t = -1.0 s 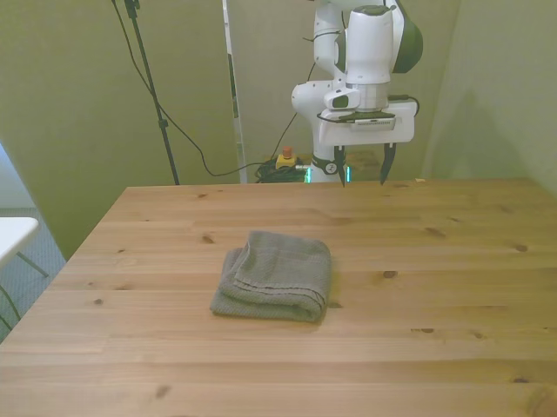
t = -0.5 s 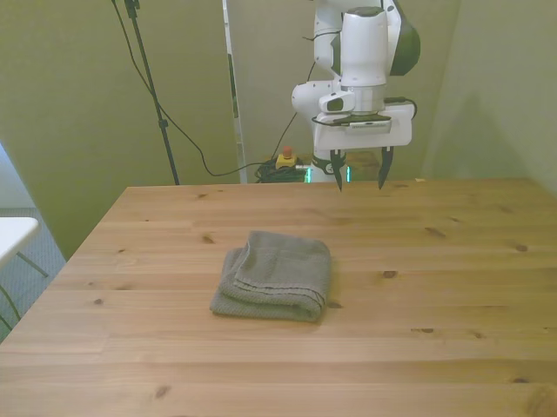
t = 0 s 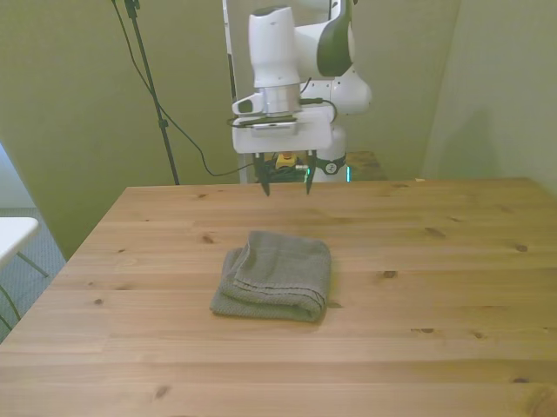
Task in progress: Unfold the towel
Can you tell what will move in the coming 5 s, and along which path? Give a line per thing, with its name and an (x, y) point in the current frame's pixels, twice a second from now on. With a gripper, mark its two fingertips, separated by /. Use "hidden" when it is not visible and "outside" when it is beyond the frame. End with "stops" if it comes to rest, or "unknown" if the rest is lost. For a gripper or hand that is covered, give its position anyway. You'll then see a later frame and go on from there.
gray towel: (275, 277) (275, 277) (275, 277) (275, 277) (275, 277) (275, 277) (275, 277) (277, 277) (282, 278) (317, 279) (337, 278)
gripper: (260, 194)/(296, 193) (226, 225)/(258, 220) (237, 238)/(268, 226) (245, 245)/(274, 230) (248, 248)/(277, 233) (250, 247)/(275, 234) (254, 240)/(266, 234) (261, 232)/(262, 232) (315, 228)/(315, 228) (397, 231)/(398, 231) (406, 227)/(406, 227)

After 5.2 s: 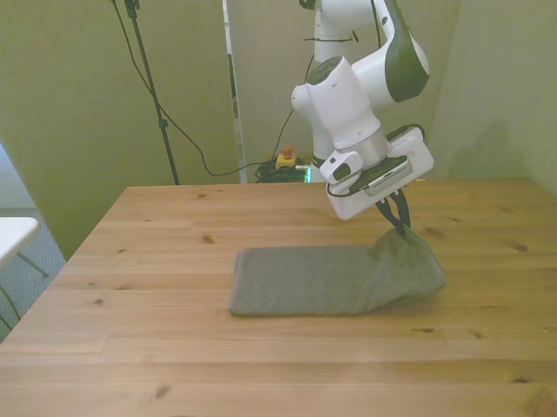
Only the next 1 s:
gripper: (403, 228)/(403, 228) (383, 222)/(394, 218) (337, 201)/(368, 204)

